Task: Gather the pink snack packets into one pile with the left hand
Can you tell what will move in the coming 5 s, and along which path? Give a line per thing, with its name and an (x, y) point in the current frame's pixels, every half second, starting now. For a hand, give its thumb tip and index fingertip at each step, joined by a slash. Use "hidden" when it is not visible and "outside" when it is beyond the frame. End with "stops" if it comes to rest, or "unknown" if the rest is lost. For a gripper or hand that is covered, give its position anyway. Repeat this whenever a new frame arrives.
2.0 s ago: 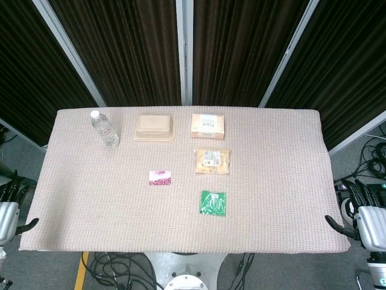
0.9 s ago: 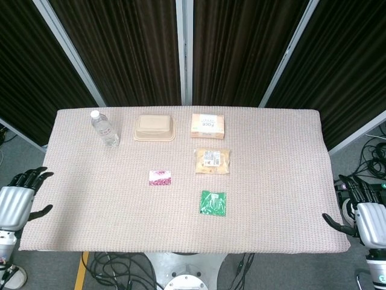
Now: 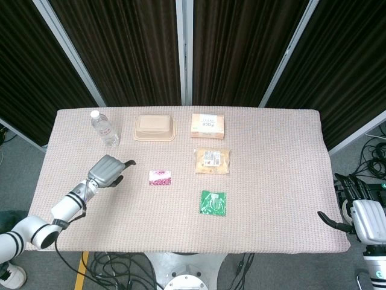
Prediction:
pink snack packet: (160, 178) (160, 178) (160, 178) (152, 180) (146, 182) (144, 182) (144, 182) (133, 183) stops
left robot hand: (122, 176)/(135, 164) (138, 184)/(151, 172) (148, 185)/(161, 176) (141, 189)/(154, 178) (128, 188)/(140, 177) (133, 188)/(145, 176) (140, 191)/(152, 179) (128, 193)/(140, 182) (135, 187)/(147, 174) (142, 186)/(154, 173) (145, 189)/(157, 177)
right robot hand: (318, 212)/(335, 174) (318, 211)/(335, 174) (321, 211)/(338, 175) (322, 211)/(339, 175) (323, 213)/(340, 176) (324, 214)/(341, 178) (324, 213)/(341, 178) (323, 213)/(340, 178) (323, 214)/(341, 178) stops

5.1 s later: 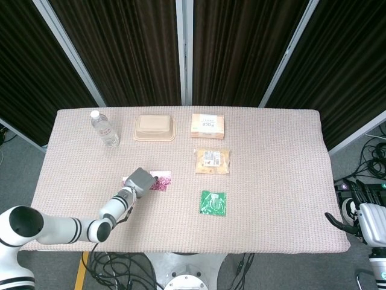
pink snack packet: (156, 184) (156, 192) (156, 196) stops
pink snack packet: (160, 178) (160, 178) (160, 178) (160, 178) (160, 178) (160, 178) (160, 178) (160, 178) (148, 177) (134, 182) (133, 182)
left robot hand: (145, 190)/(157, 178) (147, 199)/(158, 187) (151, 195)/(162, 182) (153, 186)/(163, 165) (157, 188)/(165, 168) (157, 187)/(165, 169) (157, 187)/(165, 169) (156, 186)/(164, 169) (144, 186)/(151, 169) (130, 191)/(136, 173) (128, 192)/(134, 175)

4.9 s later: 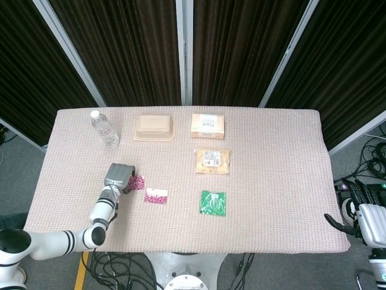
pink snack packet: (156, 196) (156, 196) (156, 196) (156, 196) (156, 196) (156, 196) (156, 196) (149, 187) (135, 182) stops
left robot hand: (128, 192)/(133, 175) (129, 192)/(134, 175) (132, 192)/(139, 173) (142, 195)/(151, 172) (152, 205)/(162, 185) (153, 205)/(161, 188) (151, 205)/(159, 188) (143, 196)/(149, 179) (129, 191)/(134, 175) stops

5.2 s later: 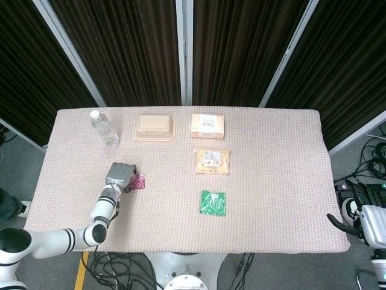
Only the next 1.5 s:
left robot hand: (129, 191)/(135, 173) (115, 181)/(119, 160) (77, 174)/(75, 150) (52, 184)/(47, 158)

